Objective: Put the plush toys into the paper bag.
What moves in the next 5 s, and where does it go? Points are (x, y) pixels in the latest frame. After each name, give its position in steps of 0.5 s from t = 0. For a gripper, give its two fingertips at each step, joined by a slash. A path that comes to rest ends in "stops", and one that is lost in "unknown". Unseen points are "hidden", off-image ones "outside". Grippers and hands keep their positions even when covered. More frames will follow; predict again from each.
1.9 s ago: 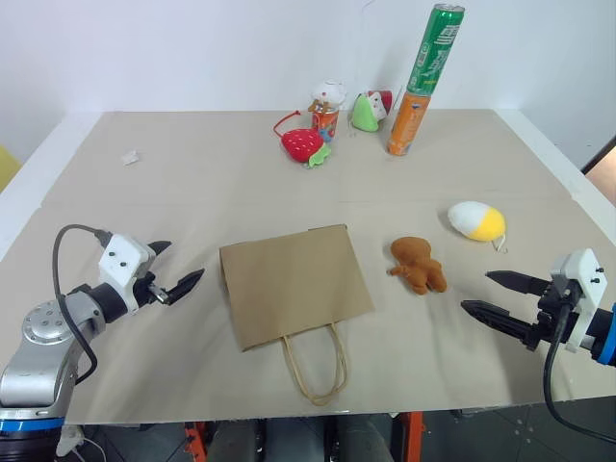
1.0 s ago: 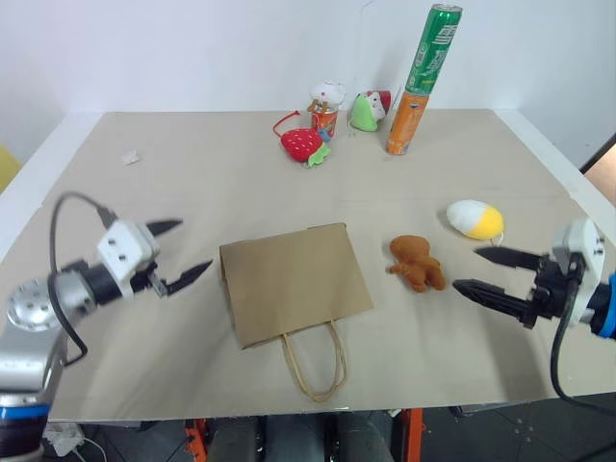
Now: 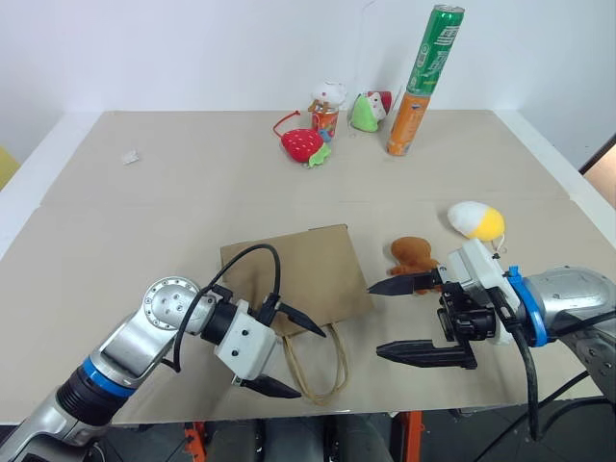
brown paper bag: (295, 287) (295, 287) (295, 287) (295, 287) (295, 285) (295, 261) (293, 245) (293, 241) (298, 241) (302, 241) (308, 237)
left gripper: (326, 337)/(302, 396) (332, 329)/(308, 387) (313, 328)/(288, 381) (328, 333)/(302, 386) (333, 342)/(319, 366) (335, 284)/(333, 294) (336, 234)/(339, 241) (341, 211)/(344, 217) (349, 187)/(351, 193) (357, 163)/(359, 169) (364, 147)/(366, 155)
right gripper: (367, 291)/(375, 350) (370, 286)/(374, 343) (370, 285)/(374, 342) (371, 285)/(373, 341) (371, 285)/(372, 341) (371, 271)/(368, 314) (349, 258)/(346, 275) (326, 250)/(324, 254) (321, 257)/(318, 262) (315, 265)/(312, 270) (314, 266)/(311, 271)

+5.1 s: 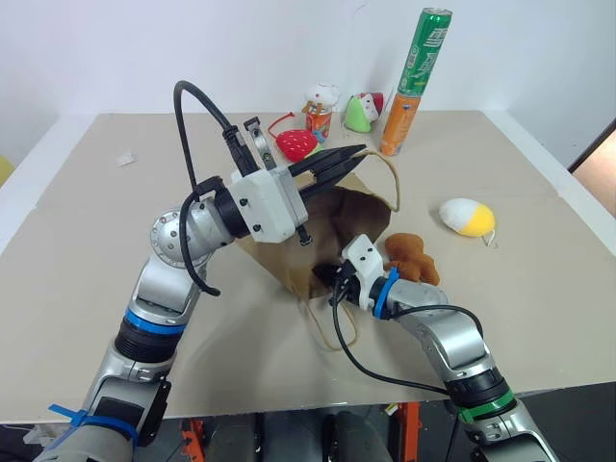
brown paper bag: (310, 236) (299, 244) (292, 226) (288, 220) stops
brown plush toy: (411, 260) (411, 260) (411, 260) (410, 260) (401, 239) (369, 214) (338, 221) (332, 217) (318, 204) (325, 201) (317, 207)
left gripper: (366, 145)/(367, 154) (309, 152)/(314, 156) (303, 162)/(308, 165) (309, 162)/(313, 165) (306, 160)/(311, 163) (302, 161)/(306, 165) (294, 155)/(299, 159) (283, 146)/(288, 149) (301, 156)/(306, 159) stops
right gripper: (315, 266)/(312, 270) (316, 267)/(313, 271) (360, 226)/(345, 244) (426, 216)/(402, 237) (404, 227)/(390, 239) (373, 199)/(362, 213) (343, 204)/(332, 221) (336, 201)/(327, 218) (322, 187)/(315, 205) (331, 182)/(323, 202) (320, 191)/(314, 210)

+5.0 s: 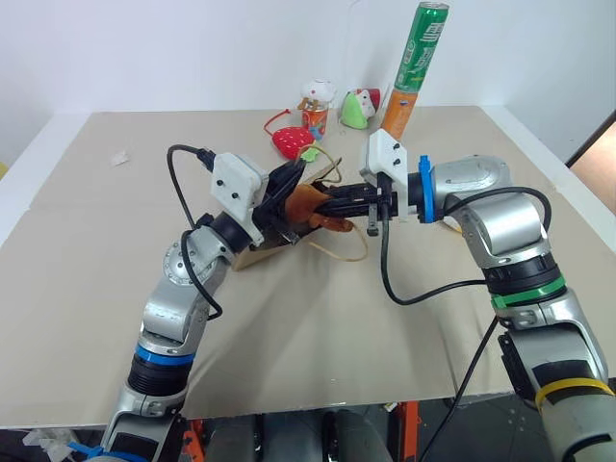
brown plush toy: (317, 207) (302, 220) (287, 234) (287, 233) (288, 233) (287, 232) (286, 232) (284, 231) (282, 230) stops
white and yellow plush toy: (465, 215) hidden hidden hidden (469, 213) hidden (465, 203) (417, 179) (344, 200) (308, 212) (303, 213)
left gripper: (302, 158)/(306, 162) (301, 150)/(306, 153) (300, 152)/(305, 155) (306, 157)/(311, 160) (311, 161)/(316, 165) (308, 163)/(313, 166) (307, 162)/(311, 166) (303, 160)/(308, 163) (295, 151)/(299, 154) stops
right gripper: (320, 191)/(314, 210) (310, 197)/(296, 228) (316, 176)/(302, 218) (407, 189)/(395, 216) (468, 200)/(452, 218) (477, 204)/(459, 216) (469, 198)/(455, 205) (423, 168)/(412, 176) (356, 186)/(344, 198) (314, 200)/(304, 211) (303, 196)/(294, 215)

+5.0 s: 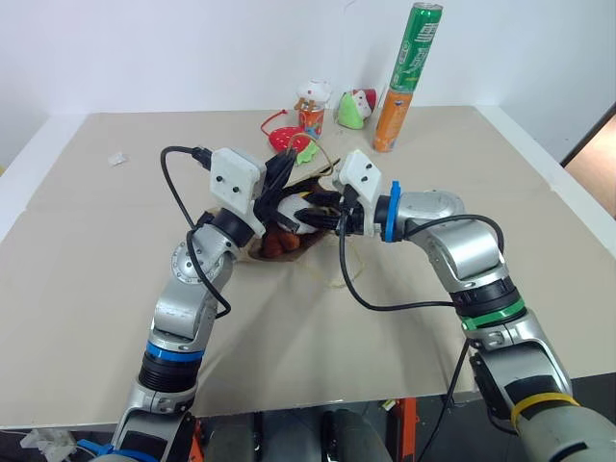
brown paper bag: (282, 216) (283, 217) (285, 218) (293, 218) (330, 214) (327, 224) (325, 234) stops
brown plush toy: (280, 234) (280, 236) (281, 237) (286, 239) (313, 243) (311, 252) stops
white and yellow plush toy: (303, 213) (307, 218) (308, 219) (313, 217) (338, 203) (337, 212) (336, 222) stops
left gripper: (293, 147)/(297, 151) (292, 146)/(296, 150) (290, 146)/(295, 149) (289, 144)/(294, 147) (290, 137)/(296, 141) (296, 138)/(302, 142) (300, 161)/(315, 174) (274, 167)/(305, 204) (268, 211)/(292, 256) (272, 222)/(297, 268) (276, 214)/(305, 256)
right gripper: (303, 196)/(294, 215) (348, 169)/(331, 212) (347, 228)/(337, 251) (353, 246)/(351, 251) (393, 169)/(391, 176) (387, 178)/(384, 184) (401, 184)/(391, 204) (428, 205)/(416, 231) (340, 257)/(339, 271) (301, 268)/(300, 274) (307, 274)/(306, 279)

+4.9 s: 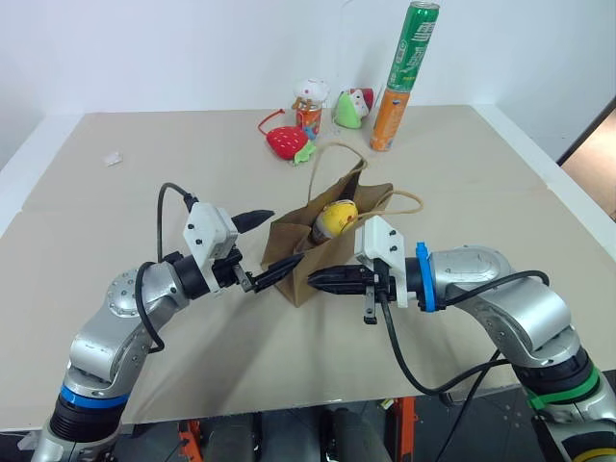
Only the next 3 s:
brown paper bag: (325, 234) (323, 234) (324, 234) (324, 234) (326, 242) (326, 255) (327, 269)
left gripper: (275, 213)/(304, 254) (280, 220)/(310, 263) (284, 223)/(308, 255) (287, 227)/(306, 247) (286, 234)/(297, 245) (280, 241)/(288, 249) (275, 248)/(278, 253)
right gripper: (308, 277)/(307, 282) (305, 263)/(304, 269) (301, 262)/(300, 267) (297, 261)/(296, 266) (327, 240)/(328, 254) (380, 206)/(383, 235) (433, 172)/(439, 217)

